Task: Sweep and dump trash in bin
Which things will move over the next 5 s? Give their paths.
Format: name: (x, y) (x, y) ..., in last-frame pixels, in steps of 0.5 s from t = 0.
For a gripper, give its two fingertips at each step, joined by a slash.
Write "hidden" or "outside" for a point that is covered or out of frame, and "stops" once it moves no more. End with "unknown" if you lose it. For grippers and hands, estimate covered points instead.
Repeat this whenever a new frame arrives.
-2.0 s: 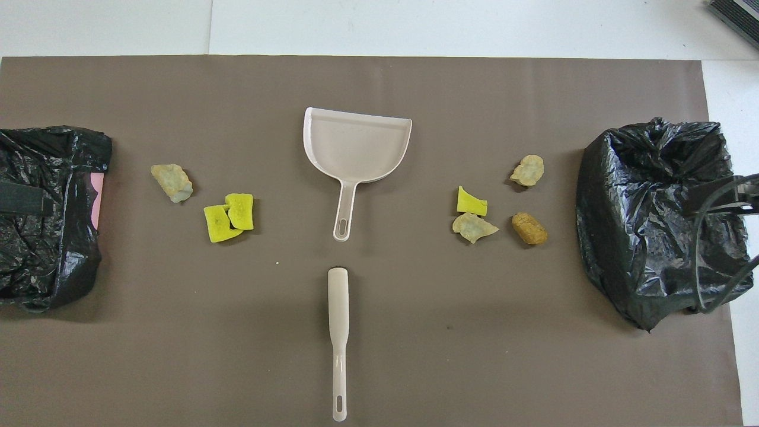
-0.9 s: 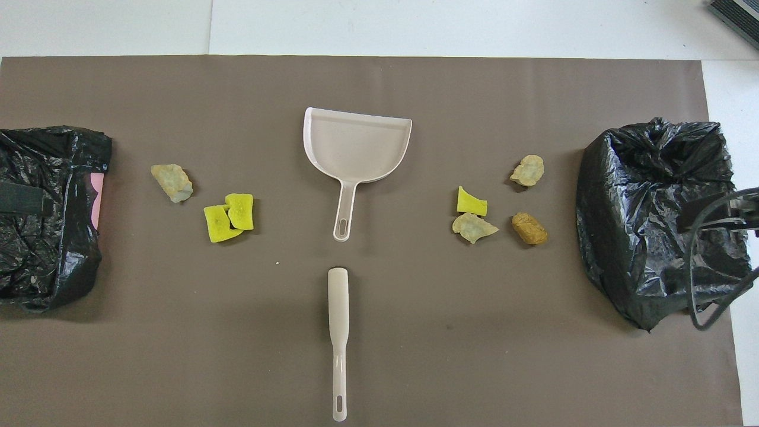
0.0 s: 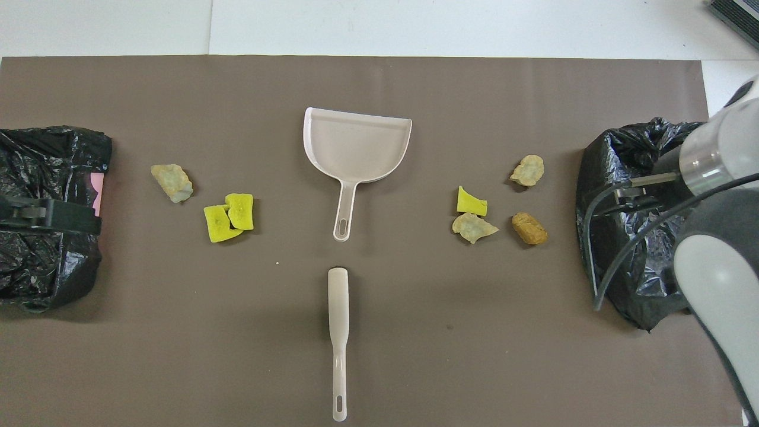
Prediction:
beige dustpan: (357, 159) (357, 159) (357, 159) (357, 159) (357, 159) (359, 157) (376, 143) (390, 131) (382, 167) (371, 218) (354, 237)
beige hand brush: (339, 339) (339, 339) (339, 339) (339, 339) (339, 339) (338, 340) (327, 340) (281, 318) (179, 245) (101, 179) (130, 188)
robot's left gripper: (98, 226)/(26, 225) (198, 322)/(137, 312) (266, 388)/(213, 374) (324, 399)/(275, 390) (354, 381)/(309, 378) (348, 377)/(319, 376) (332, 384)/(320, 383) (292, 364)/(279, 363) (165, 290)/(150, 289) (93, 212)/(78, 208) (124, 228)/(111, 225)
robot's right gripper: (653, 202)/(590, 209) (547, 193)/(491, 196) (452, 200)/(404, 196) (390, 210)/(345, 200) (379, 213)/(336, 207) (369, 208)/(350, 205) (375, 188)/(360, 186) (416, 176)/(399, 178) (430, 205)/(416, 216) (433, 235)/(425, 249) (416, 246)/(412, 261)

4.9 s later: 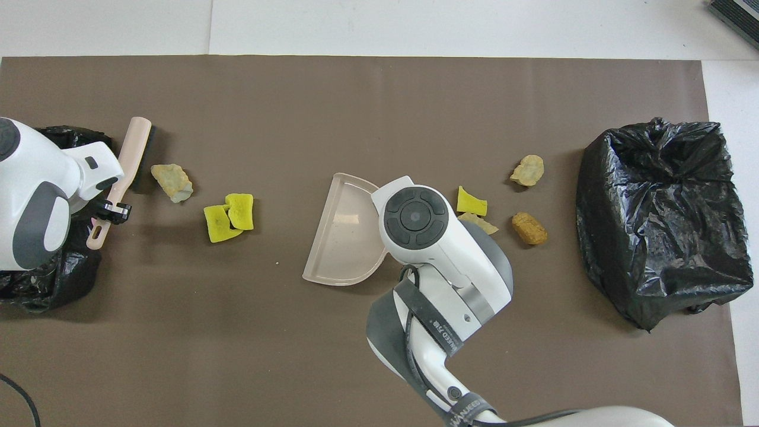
beige dustpan: (358, 232) (346, 246) (346, 246) (348, 245) (357, 243) (371, 252) (367, 275) (368, 275) (380, 268) (403, 253) (445, 230)
beige hand brush: (121, 180) (163, 210) (229, 241) (282, 268) (269, 266) (228, 308) (263, 352) (292, 333) (315, 305) (325, 278) (289, 255)
pale stone-like chunk: (172, 181) (202, 198) (264, 236) (310, 266) (321, 267) (336, 279) (337, 302) (346, 302) (365, 292) (391, 275) (432, 254)
notched yellow sponge piece: (221, 224) (232, 232) (280, 269) (297, 309) (297, 309) (301, 312) (302, 320) (317, 312) (341, 291) (367, 268) (405, 246)
oblong yellow sponge piece: (241, 211) (252, 215) (300, 231) (331, 235) (346, 236) (355, 243) (352, 266) (355, 265) (371, 256) (396, 240) (437, 216)
robot's left gripper: (115, 218)/(101, 215) (156, 247)/(144, 244) (223, 280)/(212, 276) (281, 311)/(270, 307) (259, 294)/(246, 294) (240, 354)/(226, 359) (279, 396)/(265, 400) (312, 376)/(300, 380) (341, 328)/(329, 332) (345, 318)/(333, 322) (299, 289)/(285, 291)
robot's right gripper: (420, 240)/(416, 255) (410, 249)/(408, 264) (410, 249)/(408, 264) (413, 248)/(410, 263) (424, 241)/(421, 256) (432, 242)/(432, 257) (429, 258)/(430, 273) (430, 258)/(431, 273) (444, 252)/(445, 267) (467, 232)/(469, 248) (510, 209)/(512, 225)

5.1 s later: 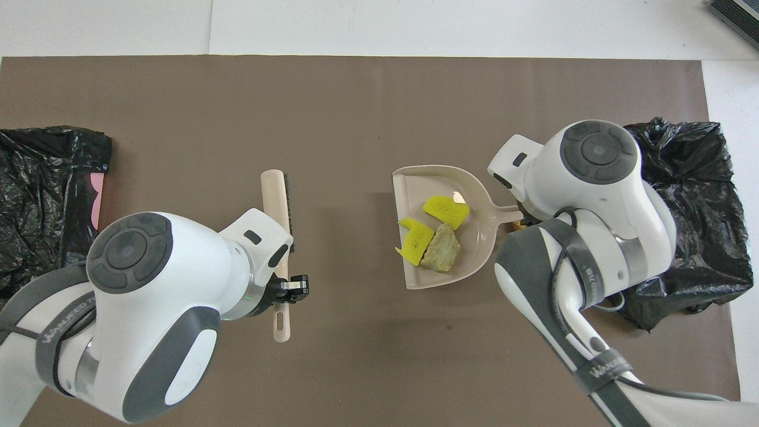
beige dustpan: (454, 225) (556, 188) (674, 208) (735, 216) (727, 215) (737, 216) (736, 213) (708, 207) (631, 200) (534, 181) (466, 162)
beige hand brush: (279, 250) (319, 310) (349, 335) (362, 343) (366, 348) stops
pale stone-like chunk: (441, 249) (538, 216) (661, 233) (730, 240) (701, 240) (690, 250) (691, 246) hidden hidden hidden hidden
notched yellow sponge piece: (414, 241) (511, 203) (631, 222) (697, 232) (667, 248) (663, 254) (665, 250) (665, 250) (665, 250) hidden hidden
oblong yellow sponge piece: (446, 211) (546, 174) (664, 191) (731, 198) (693, 202) (663, 214) (666, 215) (662, 211) hidden (662, 206) hidden
robot's left gripper: (292, 294)/(278, 296) (325, 353)/(311, 355) (361, 374)/(348, 377) (376, 381)/(364, 383) (380, 385)/(368, 387) (389, 369)/(345, 376) (326, 287)/(280, 300) (236, 262)/(187, 266) (156, 235)/(100, 233) (129, 200)/(67, 198) (98, 199)/(30, 199)
robot's right gripper: (524, 203)/(527, 219) (636, 169)/(638, 187) outside outside outside outside outside outside (720, 143)/(730, 160) (616, 161)/(617, 180) (537, 184)/(530, 200)

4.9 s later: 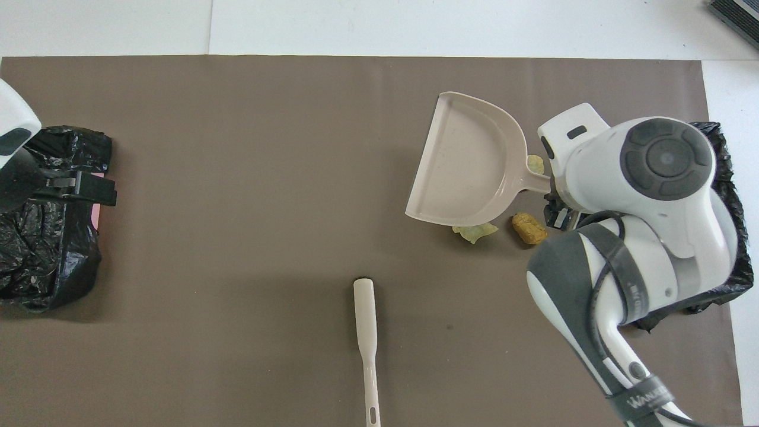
beige dustpan: (477, 164) (437, 158) (392, 165) (382, 168) (376, 171) stops
beige hand brush: (368, 350) (368, 350) (368, 350) (368, 350) (368, 350) (368, 350) (368, 350) (368, 350) (368, 350) (369, 350) (387, 340)
robot's left gripper: (108, 197)/(41, 196) (86, 207)/(15, 207) (75, 214)/(0, 214) (75, 216)/(1, 216) (75, 216)/(1, 216) (77, 187)/(4, 187) (150, 139)/(89, 138) (263, 139)/(210, 142) (354, 181)/(305, 184) (379, 214)/(334, 217) (401, 240)/(357, 244)
robot's right gripper: (555, 178)/(549, 195) (493, 205)/(481, 216) (426, 225)/(411, 230) (386, 232)/(371, 233) (383, 222)/(366, 221) (391, 229)/(346, 228) (390, 294)/(342, 297) (393, 351)/(346, 353) (400, 378)/(359, 379) (384, 383)/(365, 383) (384, 377)/(371, 376)

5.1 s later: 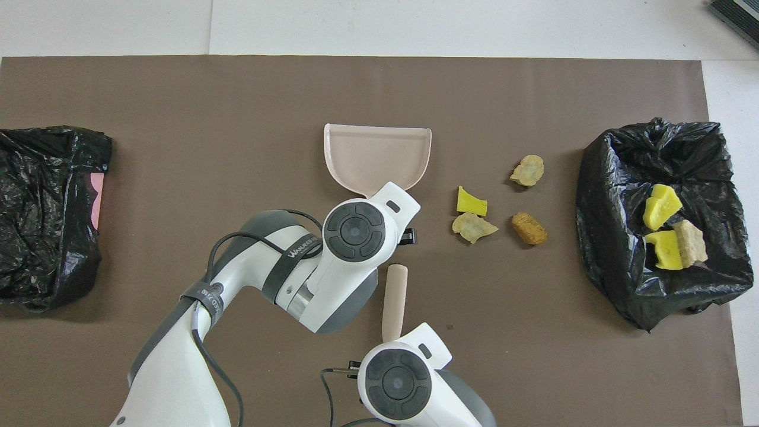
beige dustpan: (377, 172) (374, 172) (369, 163) (334, 165) (298, 167) (310, 222) (330, 241) (338, 239) (337, 235) (341, 228) (344, 234)
beige hand brush: (391, 338) (451, 311) (504, 276) (532, 254) (559, 233) (526, 234) (478, 249) (425, 266) (420, 256) (493, 238) (539, 276)
small yellow sponge wedge: (471, 203) (471, 203) (471, 203) (471, 203) (471, 203) (471, 203) (422, 217) (381, 234) (378, 227) (393, 211) (402, 207)
pale and orange bread scrap: (474, 228) (474, 228) (474, 228) (474, 228) (474, 228) (469, 229) (452, 240) (395, 264) (372, 260) (378, 249) (380, 254)
pale round food scrap: (528, 171) (528, 171) (528, 171) (528, 171) (528, 172) (477, 179) (434, 176) stops
brown nugget: (529, 229) (529, 229) (529, 229) (529, 229) (529, 229) (507, 242) (495, 253) (495, 251) hidden (495, 251) (495, 251)
robot's left gripper: (400, 238)/(356, 241) (387, 232)/(366, 234) (375, 224)/(360, 224) (303, 198)/(288, 192) (231, 214)/(220, 201) (234, 254)/(228, 239) (256, 271)/(252, 256) (266, 271)/(261, 256) (267, 270)/(261, 256) (275, 270)/(267, 257) (274, 267)/(268, 253)
robot's right gripper: (394, 373)/(381, 371) (452, 346)/(439, 343) (509, 310)/(495, 308) (575, 280)/(561, 280) (575, 256)/(562, 257) (542, 257)/(530, 262) (502, 269)/(492, 276) (444, 291)/(433, 298) (436, 283)/(425, 288) (511, 257)/(498, 260) (558, 306)/(545, 307)

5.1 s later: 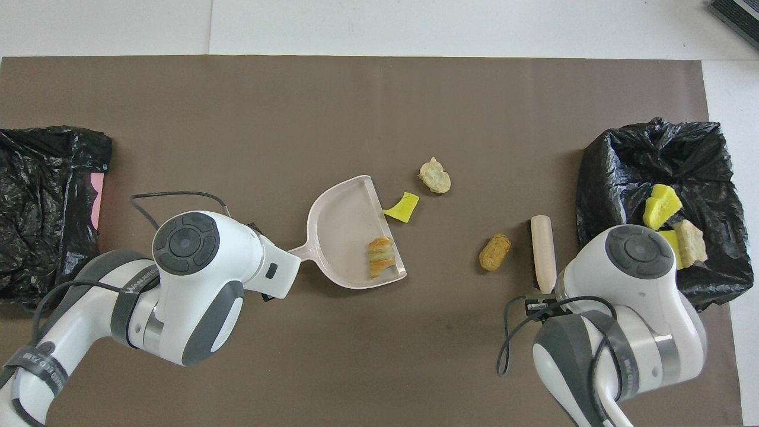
beige dustpan: (345, 236) (346, 237) (346, 237) (346, 237) (345, 233) (342, 228) (342, 227) (334, 215) (301, 184) (214, 163) (96, 161)
beige hand brush: (547, 288) (506, 294) (458, 279) (413, 264) (456, 223) (460, 211) (406, 234) (419, 232) (447, 231) (414, 266) (361, 313)
small yellow sponge wedge: (403, 208) (403, 208) (391, 206) (369, 205) (359, 200) (353, 193) (338, 194) (324, 183) (289, 149) (197, 128) (77, 128)
pale and orange bread scrap: (381, 256) (382, 257) (374, 259) (361, 262) (358, 258) (358, 253) (353, 256) (345, 246) (318, 214) (238, 190) (128, 183)
pale round food scrap: (434, 177) (434, 177) (434, 177) (434, 177) (434, 177) (423, 180) (369, 208) (346, 204) (321, 166) (233, 139) (115, 133)
brown nugget: (495, 251) (474, 248) (426, 242) (372, 237) (370, 231) (371, 224) (343, 232) (325, 222) (294, 189) (208, 169) (93, 168)
robot's left gripper: (275, 269)/(270, 255) (276, 272)/(271, 258) (276, 272)/(271, 258) (276, 272)/(271, 258) (277, 273)/(271, 259) (279, 273)/(271, 260) (279, 273)/(271, 260) (279, 272)/(271, 260) (248, 237)/(237, 225) (162, 223)/(149, 213) (37, 231)/(22, 223)
robot's right gripper: (559, 316)/(545, 316) (516, 326)/(503, 325) (454, 309)/(441, 311) (409, 304)/(395, 306) (475, 252)/(462, 254) (495, 222)/(483, 226) (422, 258)/(412, 264) (437, 258)/(427, 264) (483, 255)/(471, 261) (434, 305)/(421, 309) (371, 351)/(358, 353)

